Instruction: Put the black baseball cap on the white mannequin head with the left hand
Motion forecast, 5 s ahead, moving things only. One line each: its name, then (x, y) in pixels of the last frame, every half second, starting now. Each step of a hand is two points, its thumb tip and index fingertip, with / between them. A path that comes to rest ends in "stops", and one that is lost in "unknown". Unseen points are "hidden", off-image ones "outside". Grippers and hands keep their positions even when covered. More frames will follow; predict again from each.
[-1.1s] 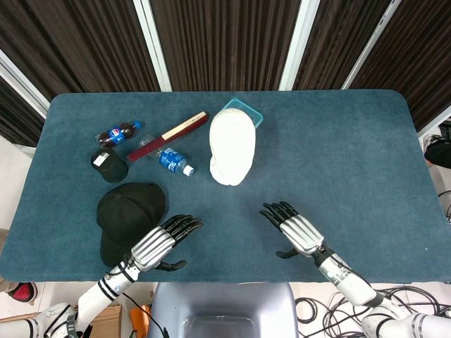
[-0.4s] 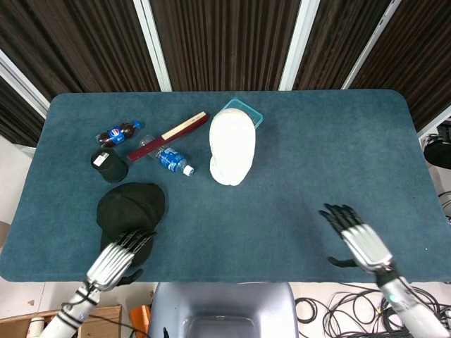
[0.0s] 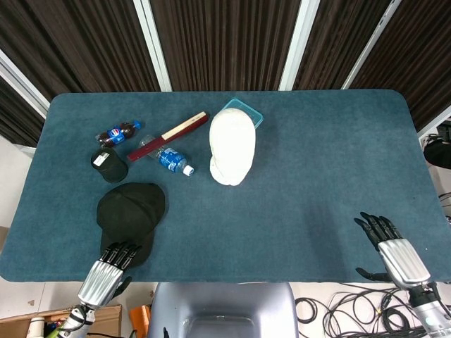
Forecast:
black baseball cap: (130, 222) (130, 222) (130, 221) (131, 218) (129, 210) (127, 185) (147, 124) (179, 94) (211, 109) (230, 132) (230, 144)
left robot hand: (131, 277)/(141, 246) (131, 265)/(140, 251) (128, 254)/(135, 246) (128, 247)/(134, 242) (121, 239)/(128, 237) (115, 219)/(121, 218) (144, 164)/(151, 161) (185, 130)/(193, 126) (217, 143)/(227, 140) (232, 166)/(242, 165) (229, 182)/(241, 178)
right robot hand: (356, 269)/(354, 219) (357, 270)/(356, 220) (357, 273)/(354, 222) (358, 272)/(356, 221) (358, 272)/(356, 221) (359, 272)/(357, 221) (361, 269)/(360, 219) (366, 266)/(366, 215) stops

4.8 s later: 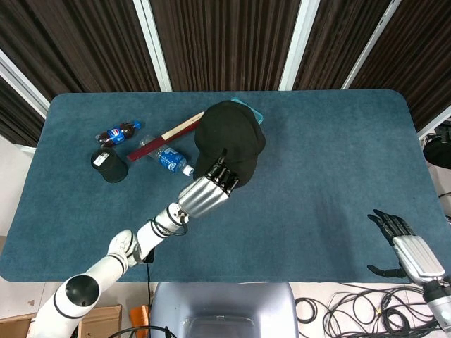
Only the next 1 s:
left robot hand: (227, 177)/(237, 175) (233, 190)/(246, 182) (124, 221)/(121, 189)

